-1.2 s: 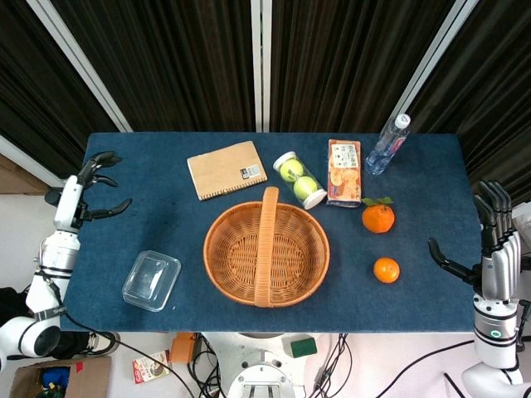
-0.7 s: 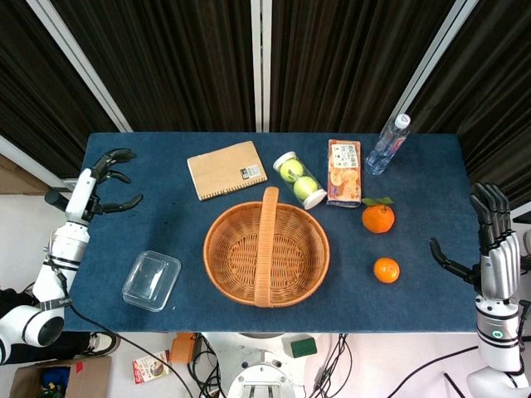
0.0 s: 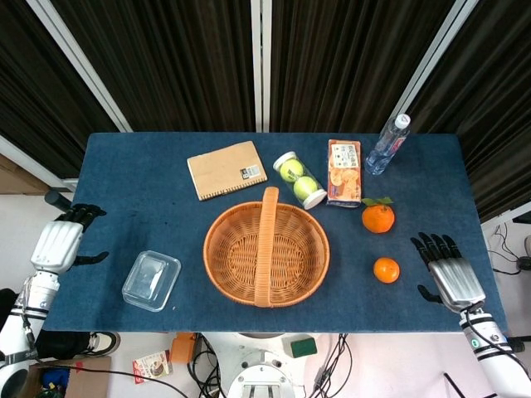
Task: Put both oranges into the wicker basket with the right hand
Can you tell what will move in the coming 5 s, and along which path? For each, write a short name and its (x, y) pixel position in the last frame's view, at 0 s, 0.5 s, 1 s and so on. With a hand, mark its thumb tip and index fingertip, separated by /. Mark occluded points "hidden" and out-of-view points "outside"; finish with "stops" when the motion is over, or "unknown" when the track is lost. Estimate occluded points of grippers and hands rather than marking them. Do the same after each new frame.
small orange: (386, 270) (386, 270) (386, 268) (383, 254) (327, 241) (277, 247) (262, 257) (263, 263) stops
left robot hand: (109, 254)/(106, 213) (93, 271)/(86, 230) (92, 272)/(84, 231) (92, 272)/(84, 231) (86, 271)/(76, 231) (81, 271)/(70, 231) (78, 271)/(68, 232) (80, 272)/(69, 233) (85, 273)/(75, 233) (86, 273)/(77, 233) (82, 272)/(72, 232)
right robot hand: (419, 286)/(412, 238) (398, 288)/(389, 246) (386, 282)/(378, 249) (382, 268)/(376, 239) (329, 254)/(317, 226) (281, 259)/(265, 235) (268, 269)/(248, 245) (285, 268)/(264, 237) (343, 251)/(328, 208) (382, 240)/(376, 192) (381, 236)/(380, 193)

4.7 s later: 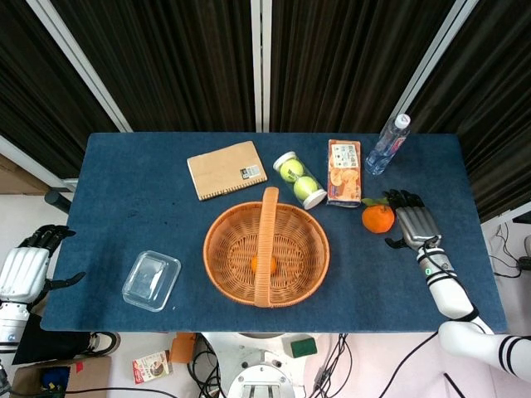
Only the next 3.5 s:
large orange with leaves: (378, 217) (378, 217) (377, 214) (355, 209) (297, 246) (280, 255) (291, 249) (296, 247)
left robot hand: (85, 273)/(76, 233) (80, 272)/(70, 232) (81, 272)/(71, 232) (84, 271)/(73, 231) (76, 272)/(65, 232) stops
right robot hand: (386, 240)/(383, 192) (378, 234)/(377, 193) (376, 228)/(372, 199) (357, 226)/(351, 192) (304, 260)/(289, 229) (286, 266)/(273, 238) (296, 268)/(275, 227) (351, 265)/(337, 213)

